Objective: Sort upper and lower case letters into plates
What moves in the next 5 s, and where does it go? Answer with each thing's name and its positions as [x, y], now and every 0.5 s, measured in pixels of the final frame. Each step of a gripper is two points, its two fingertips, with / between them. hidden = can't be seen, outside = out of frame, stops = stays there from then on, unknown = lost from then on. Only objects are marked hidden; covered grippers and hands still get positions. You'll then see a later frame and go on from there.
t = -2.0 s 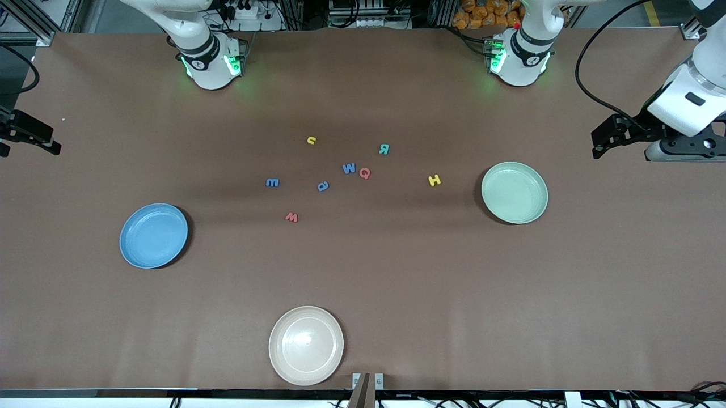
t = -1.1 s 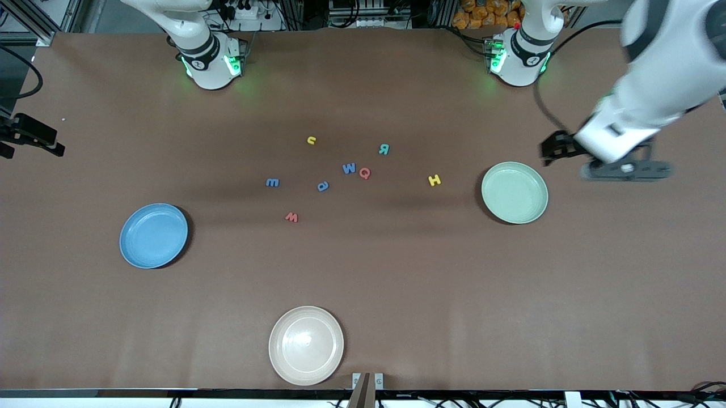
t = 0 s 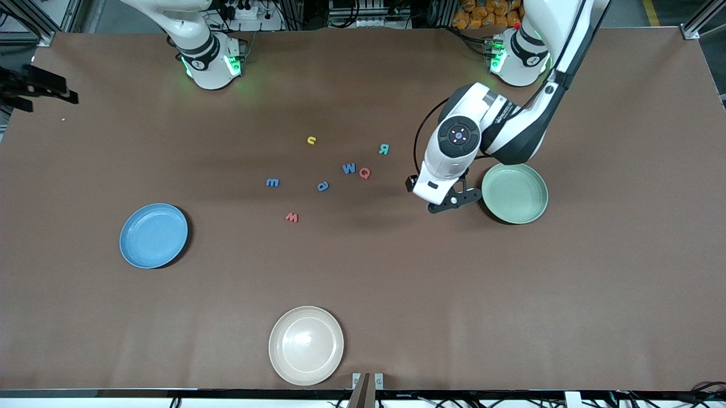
robot's left gripper: [417, 189]/[448, 179] [418, 192]/[442, 177] [418, 186]/[441, 172] [419, 185]/[438, 174] [422, 186]/[438, 178] [426, 185]/[434, 181] [466, 193]/[476, 190] [490, 195]/[500, 193] [486, 196]/[505, 192] [451, 195]/[478, 184] [387, 183]/[412, 169]
robot's right gripper: [35, 107]/[76, 100] [43, 127]/[82, 119] [79, 162]/[115, 153] [137, 200]/[170, 189] [174, 206]/[206, 206] [198, 194]/[227, 198] [241, 188]/[268, 194] [253, 188]/[280, 193] [256, 183]/[282, 187] [259, 181]/[286, 184] [260, 179]/[287, 182]

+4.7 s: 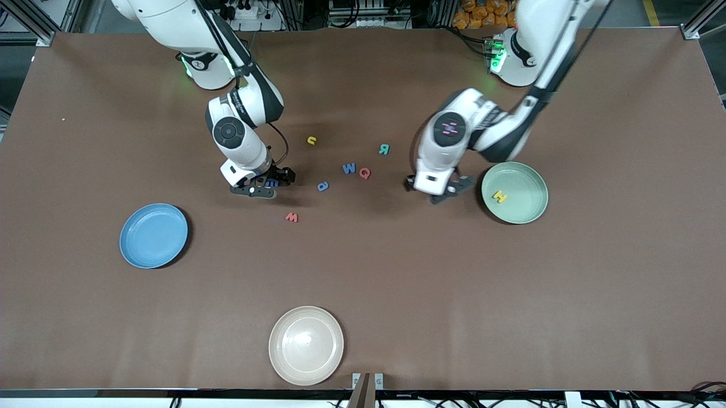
blue letter m: [272, 182] hidden hidden hidden hidden hidden hidden [160, 243] hidden [160, 244] [160, 244]
robot's left gripper: [413, 188]/[439, 174] [375, 172]/[403, 163] [376, 159]/[402, 167] [375, 156]/[400, 167] [372, 152]/[398, 160] [370, 148]/[395, 155] [375, 150]/[388, 153] [381, 153]/[389, 155] [430, 169]/[439, 172] [482, 183]/[490, 187] [496, 185]/[510, 191]
robot's right gripper: [261, 180]/[287, 182] [260, 180]/[286, 183] [262, 182]/[284, 184] [265, 184]/[278, 185] [252, 194]/[263, 195] [209, 213]/[221, 214] [151, 226]/[164, 226] [130, 231]/[154, 230] [157, 237]/[190, 228] [227, 224]/[258, 213] [293, 190]/[322, 186]

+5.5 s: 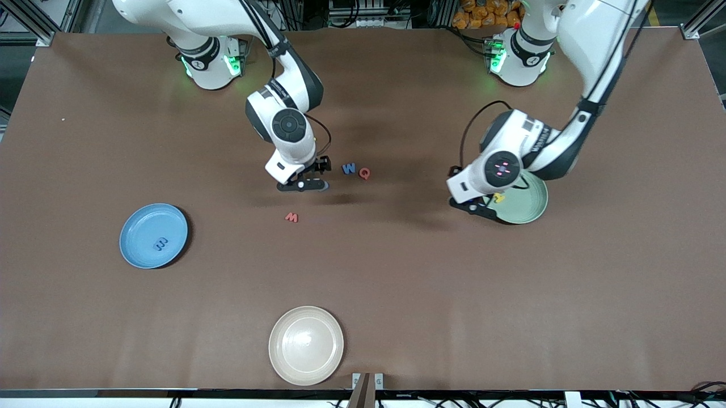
robot's left gripper: [457, 178]/[486, 186] [418, 177]/[448, 178] [381, 179]/[408, 167] [361, 180]/[384, 162] [355, 184]/[376, 166] [357, 185]/[374, 169] [357, 184]/[371, 171] [357, 184]/[370, 171] [359, 182]/[366, 175] [370, 192]/[378, 185] [417, 198]/[426, 192]
robot's right gripper: [291, 173]/[320, 172] [287, 159]/[315, 160] [292, 150]/[319, 154] [295, 144]/[322, 145] [295, 143]/[321, 135] [298, 150]/[320, 136] stops

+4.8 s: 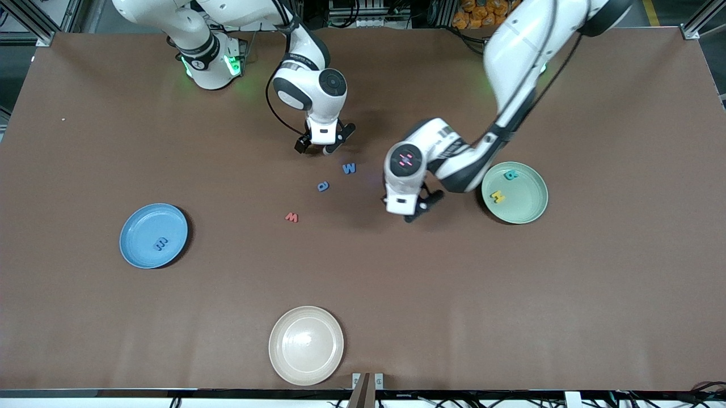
robot's left gripper: [398, 198]/[406, 191] [453, 197]/[465, 193] [501, 195]/[513, 194] [512, 193]/[524, 192] [497, 194]/[526, 191] [464, 191]/[494, 185] [455, 191]/[484, 184] stops

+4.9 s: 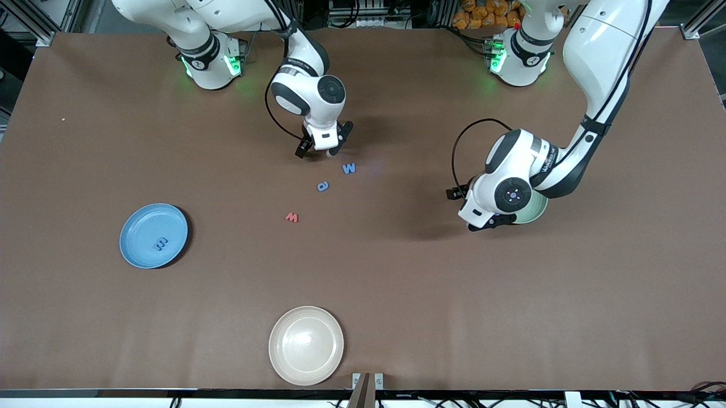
yellow letter u: hidden hidden hidden hidden [200, 231] hidden hidden hidden [171, 236] hidden hidden
robot's left gripper: [454, 192]/[484, 184] [453, 192]/[482, 185] [451, 192]/[480, 184] [417, 187]/[445, 177] [381, 175]/[408, 167] [344, 169]/[373, 166] [342, 177]/[369, 172] [339, 180]/[364, 171] [338, 178]/[363, 168] [339, 177]/[362, 168] [347, 175]/[359, 170]
robot's right gripper: [301, 154]/[314, 134] [305, 148]/[309, 141] [308, 147]/[312, 141] [300, 173]/[307, 168] [236, 219]/[245, 215] [161, 232]/[170, 230] [154, 236]/[163, 234] [158, 232]/[166, 230] [153, 230]/[168, 227] [142, 239]/[172, 233] [168, 248]/[199, 239]

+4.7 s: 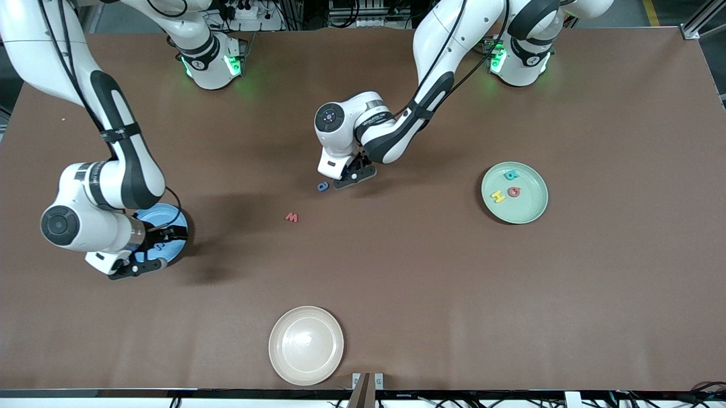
robot's left gripper: [345, 175]/[360, 169] [348, 175]/[359, 170] [348, 175]/[358, 170] [359, 183]/[369, 179] [365, 184]/[376, 180] [380, 187]/[391, 184] [417, 193]/[429, 191] [470, 189]/[483, 188] [508, 190]/[521, 190] [500, 190]/[530, 192] [500, 195]/[534, 196]
robot's right gripper: [154, 245]/[185, 237] [186, 248]/[217, 240] [227, 248]/[257, 234] [255, 243]/[277, 221] [279, 233]/[295, 208] [281, 232]/[297, 208] [281, 230]/[296, 207] [281, 230]/[294, 210] [286, 226]/[291, 219] [251, 233]/[257, 227] [174, 232]/[183, 227]

